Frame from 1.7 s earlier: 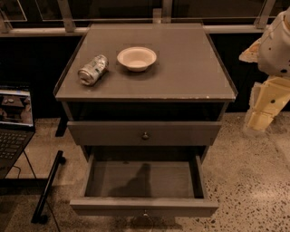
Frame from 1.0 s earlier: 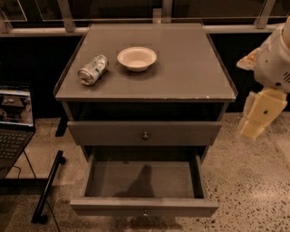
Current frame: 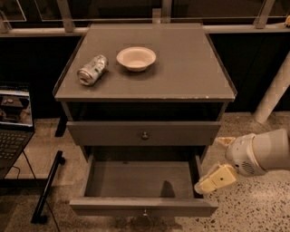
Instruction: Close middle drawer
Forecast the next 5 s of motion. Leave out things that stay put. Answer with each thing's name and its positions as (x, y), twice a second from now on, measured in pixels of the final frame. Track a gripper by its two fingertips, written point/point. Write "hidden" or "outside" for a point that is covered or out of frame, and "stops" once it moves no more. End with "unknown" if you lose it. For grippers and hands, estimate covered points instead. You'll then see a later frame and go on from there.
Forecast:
gray drawer with metal knob: (145, 181) (145, 181) (145, 181) (145, 181) (145, 181) (145, 181) (145, 181) (145, 181) (145, 181) (145, 179) (145, 174)
robot gripper: (196, 189)/(216, 140) (196, 175)/(209, 146) (200, 162)/(202, 157) (199, 167)/(200, 163) (199, 178)/(199, 174) (198, 193)/(198, 189) (198, 208)/(197, 203) (196, 213)/(196, 209) (195, 214)/(195, 210) (194, 212)/(194, 209) (192, 205)/(192, 202)

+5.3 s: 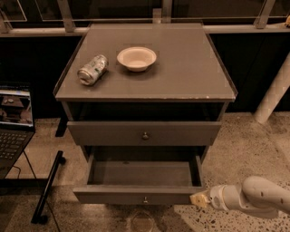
gray drawer with metal knob: (145, 171) (145, 167) (145, 164) (145, 160) (145, 157) (145, 153) (145, 148) (145, 146) stops
robot gripper: (191, 200)/(190, 196) (188, 195)/(188, 191) (186, 189)/(186, 186) (184, 184)/(184, 181) (183, 180)/(182, 176) (181, 175)/(181, 172) (178, 166)/(178, 163) (175, 162)/(175, 158) (176, 161)/(175, 158) (177, 164)/(177, 161) (181, 172)/(181, 169)

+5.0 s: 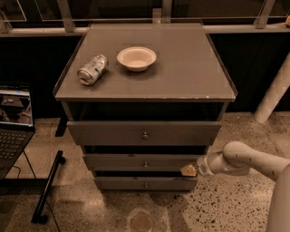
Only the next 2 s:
robot gripper: (181, 172)/(181, 169) (186, 178)/(185, 176) (186, 182)/(188, 177) (183, 184)/(191, 176) (181, 187)/(193, 175)

